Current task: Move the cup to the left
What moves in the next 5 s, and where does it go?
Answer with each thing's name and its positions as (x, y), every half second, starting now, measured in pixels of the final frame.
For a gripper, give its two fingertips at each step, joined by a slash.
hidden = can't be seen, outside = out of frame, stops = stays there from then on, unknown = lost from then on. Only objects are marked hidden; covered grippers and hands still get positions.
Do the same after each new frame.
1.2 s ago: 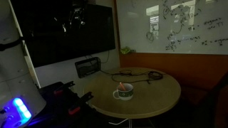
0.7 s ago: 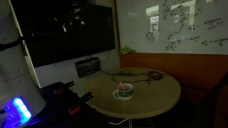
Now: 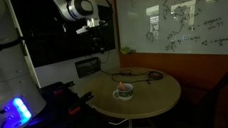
green and white mug with orange marker: (124, 92) (124, 92) (124, 92) (124, 92) (124, 92) (125, 92) (126, 92) (124, 90) (117, 85) (110, 82) (107, 82)
gripper: (103, 53)/(97, 52) (112, 67)/(105, 67) (113, 67)/(107, 68) (116, 77)/(107, 78) (121, 85)/(111, 85) (123, 90)/(116, 90) (121, 91)/(120, 91) (120, 90)/(119, 90) (113, 83)/(112, 83) (106, 80)/(105, 80) (102, 82)/(101, 82)

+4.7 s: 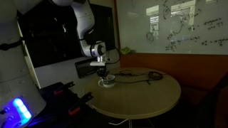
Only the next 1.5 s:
gripper: (104, 80)/(103, 80) (102, 82)/(101, 82) (103, 82)/(101, 82) (107, 77)/(100, 77)

